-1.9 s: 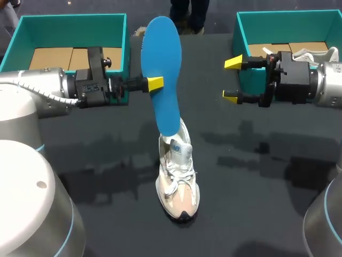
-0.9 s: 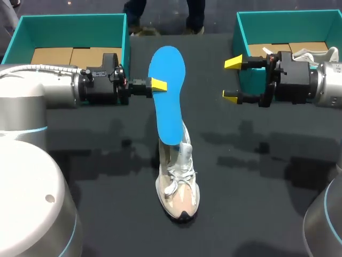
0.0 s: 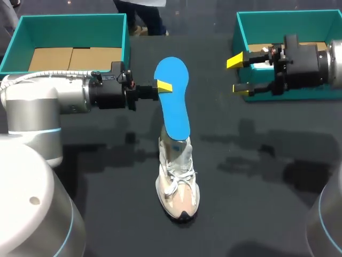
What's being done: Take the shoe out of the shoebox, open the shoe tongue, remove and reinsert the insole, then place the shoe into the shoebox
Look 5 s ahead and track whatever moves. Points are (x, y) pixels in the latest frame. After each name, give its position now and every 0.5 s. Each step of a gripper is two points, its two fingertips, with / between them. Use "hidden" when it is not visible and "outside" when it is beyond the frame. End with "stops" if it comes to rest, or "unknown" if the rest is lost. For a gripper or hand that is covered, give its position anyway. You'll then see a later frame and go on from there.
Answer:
robot's right gripper: (226, 66)/(233, 87) (223, 47)/(240, 65) (208, 40)/(236, 53) (186, 41)/(221, 48) (180, 47)/(218, 52) (182, 39)/(218, 50) (206, 38)/(234, 57) (217, 42)/(236, 65) (227, 49)/(239, 73) (235, 58)/(240, 82) (238, 63)/(240, 88)

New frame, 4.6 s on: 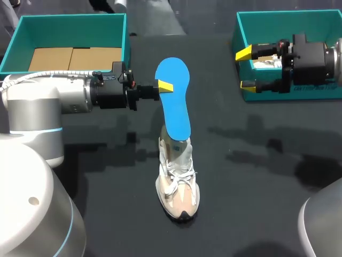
blue and black insole: (174, 96) (174, 96) (171, 78) (165, 59) (165, 54) (166, 51) (167, 51) (170, 55) (170, 62) (170, 66) (174, 68)
robot's left gripper: (172, 90)/(172, 88) (172, 90)/(172, 88) (169, 76)/(169, 75) (163, 64)/(163, 64) (163, 65)/(164, 66) (160, 62)/(160, 63) (160, 59)/(160, 61) (163, 60)/(163, 62) (165, 62)/(165, 64) (168, 63)/(167, 64) (170, 64)/(170, 65)
robot's right gripper: (236, 59)/(240, 83) (238, 63)/(240, 88) (238, 66)/(239, 90) stops

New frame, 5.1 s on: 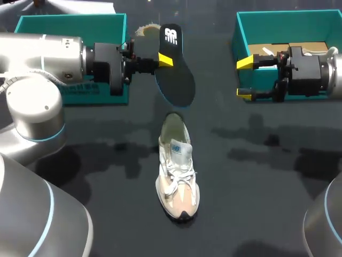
blue and black insole: (175, 69) (176, 70) (177, 69) (180, 69) (186, 71) (190, 71) (192, 73) (194, 74) (196, 74) (200, 74) (204, 74)
robot's left gripper: (172, 65)/(172, 66) (174, 65)/(173, 67) (174, 65)/(174, 67) (178, 67)/(178, 68) (184, 67)/(184, 68) (190, 67)/(189, 68) (192, 68)/(192, 69) (192, 70)/(192, 71) (193, 71)/(193, 72) (186, 66)/(183, 81) (173, 64)/(162, 90)
robot's right gripper: (235, 67)/(236, 91) (232, 70)/(230, 92) (232, 70)/(230, 92) (221, 72)/(220, 94) (204, 72)/(204, 93) (194, 74)/(194, 91) (191, 79)/(192, 88) (189, 81)/(189, 88) (189, 84)/(189, 85) (195, 83)/(195, 84) (198, 84)/(198, 85)

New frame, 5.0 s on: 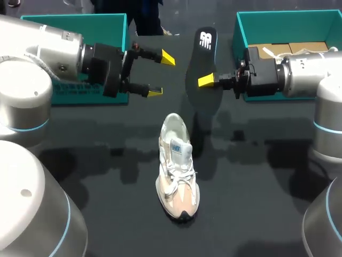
blue and black insole: (204, 74) (200, 76) (196, 76) (193, 77) (191, 78) (188, 80) (188, 83) (185, 87) (182, 87) (179, 87) (178, 87)
robot's left gripper: (173, 64)/(162, 90) (169, 70)/(155, 100) (163, 75)/(149, 106) (145, 96)/(137, 123) (145, 105)/(140, 131) (144, 117)/(137, 143) (148, 122)/(142, 148) (151, 121)/(146, 146) (157, 123)/(154, 147) stops
robot's right gripper: (198, 84)/(198, 85) (194, 87)/(195, 87) (194, 86)/(194, 87) (187, 87)/(187, 88) (186, 89)/(186, 90) (182, 92)/(182, 93) (182, 98)/(182, 98) (179, 98)/(179, 99) (176, 100)/(175, 100) (175, 101)/(175, 101) (172, 100)/(172, 100)

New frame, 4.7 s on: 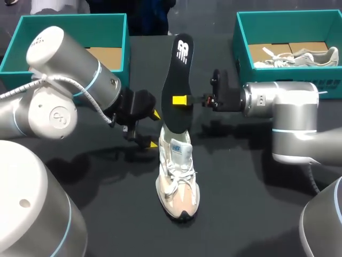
blue and black insole: (178, 87) (177, 87) (177, 88) (179, 92) (179, 94) (180, 100) (180, 107) (181, 113) (181, 119) (179, 122) (175, 122)
robot's right gripper: (172, 100)/(172, 100) (171, 100)/(171, 100) (171, 101)/(171, 101) (173, 107)/(172, 107) (172, 109)/(172, 109) (172, 115)/(172, 114) (173, 122)/(173, 121) (174, 129)/(174, 128) (176, 136)/(176, 136) (175, 139)/(175, 138) (174, 140)/(173, 139)

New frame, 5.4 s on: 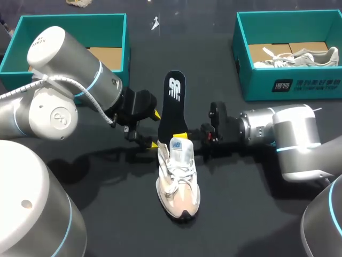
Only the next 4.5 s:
blue and black insole: (173, 121) (171, 121) (171, 120) (172, 120) (173, 120) (174, 125) (177, 135) (175, 139) (175, 141) (177, 149)
robot's right gripper: (173, 139)/(172, 137) (172, 138)/(170, 135) (170, 138)/(169, 134) (169, 134)/(167, 129) (167, 123)/(166, 120) (167, 125)/(167, 125) (172, 136)/(172, 136) (169, 136)/(169, 133) (167, 124)/(166, 122) (169, 133)/(169, 132)

